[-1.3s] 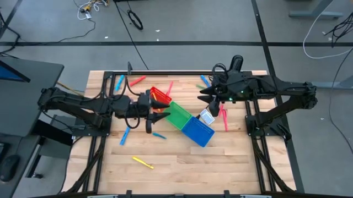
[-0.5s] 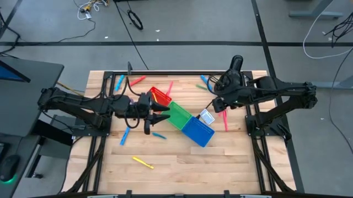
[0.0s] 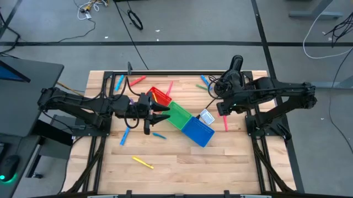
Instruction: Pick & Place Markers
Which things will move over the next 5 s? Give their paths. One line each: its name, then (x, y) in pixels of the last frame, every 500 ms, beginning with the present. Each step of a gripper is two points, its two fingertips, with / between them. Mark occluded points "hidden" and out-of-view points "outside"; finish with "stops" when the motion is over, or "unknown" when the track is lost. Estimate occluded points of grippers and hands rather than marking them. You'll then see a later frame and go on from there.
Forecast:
pink-red marker: (225, 120) (225, 120) (225, 120) (225, 120) (225, 120) (225, 119) (224, 116) (217, 110) (202, 107) (194, 106) (190, 104)
robot's right gripper: (221, 112)/(232, 110) (220, 118)/(230, 117) (220, 124)/(230, 123) (220, 126)/(229, 125) (223, 126)/(228, 126) (225, 126)/(226, 126) (226, 122)/(226, 122) (219, 116)/(219, 116) (205, 115)/(205, 114) (194, 113)/(194, 112) (190, 109)/(190, 109)

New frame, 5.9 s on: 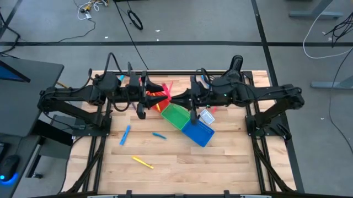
pink-red marker: (168, 95) (165, 94) (163, 93) (163, 96) (163, 98) hidden hidden hidden hidden hidden (159, 102)
robot's left gripper: (168, 89)/(168, 97) (168, 90)/(168, 97) (168, 94)/(168, 96) (168, 95)/(168, 97) (167, 98)/(166, 100) (159, 92)/(158, 94) (155, 88)/(154, 90) (154, 88)/(153, 89) (158, 90)/(157, 91) (156, 98)/(155, 99) (156, 99)/(155, 100)
robot's right gripper: (170, 100)/(170, 100) (166, 100)/(166, 99) (164, 101)/(164, 100) (169, 103)/(169, 95) (182, 102)/(182, 93) (188, 100)/(188, 91) (190, 100)/(190, 91) stops

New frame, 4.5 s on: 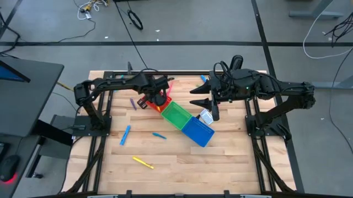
robot's left gripper: (156, 98)/(155, 99) (156, 99)/(155, 100) (158, 97)/(152, 100) (161, 90)/(159, 95) (165, 88)/(165, 94) (168, 79)/(168, 85) (168, 75)/(169, 82) (170, 84)/(171, 92) (170, 85)/(172, 93) (169, 93)/(171, 101) (160, 108)/(160, 116)

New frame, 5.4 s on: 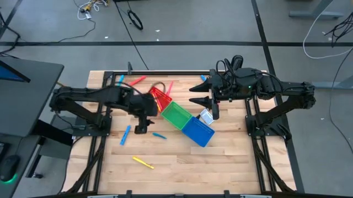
robot's left gripper: (155, 116)/(154, 123) (154, 125)/(152, 131) (157, 131)/(155, 137) (162, 132)/(159, 138) (160, 133)/(158, 139) (159, 137)/(158, 139) (158, 138)/(158, 139) (151, 135)/(150, 136) (150, 132)/(149, 134) (154, 119)/(153, 120) (159, 103)/(159, 105)

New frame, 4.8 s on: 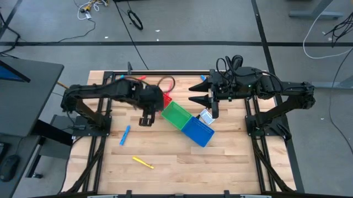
teal marker: hidden (168, 95) (172, 89) (178, 82) (182, 77) (182, 77) (185, 80) (192, 89) (203, 100) (214, 110) (216, 115)
robot's left gripper: (157, 109)/(157, 111) (164, 97)/(164, 99) (179, 87)/(179, 89) (183, 77)/(183, 79) (184, 77)/(184, 79) (184, 77)/(184, 79) (183, 76)/(183, 82) (166, 73)/(167, 80) (164, 77)/(165, 84) stops
robot's right gripper: (189, 98)/(189, 90) (189, 96)/(189, 87) (188, 91)/(189, 82) (190, 79)/(190, 70) (180, 80)/(181, 70) (179, 77)/(179, 72) (181, 77)/(181, 77) (188, 85)/(188, 85) (198, 98)/(198, 98) (214, 109)/(215, 109) (208, 112)/(208, 111)

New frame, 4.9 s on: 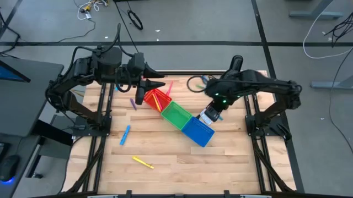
teal marker: (217, 115) (210, 114) (207, 118) (203, 126) (198, 131) stops
robot's right gripper: (209, 111)/(210, 111) (204, 112)/(204, 111) (202, 117)/(203, 116) (197, 126)/(198, 125) (196, 131)/(196, 131) (192, 133)/(193, 132) (192, 135)/(194, 131) (194, 133)/(197, 128) (200, 131)/(203, 126) (211, 125)/(214, 121) (212, 123)/(216, 119)

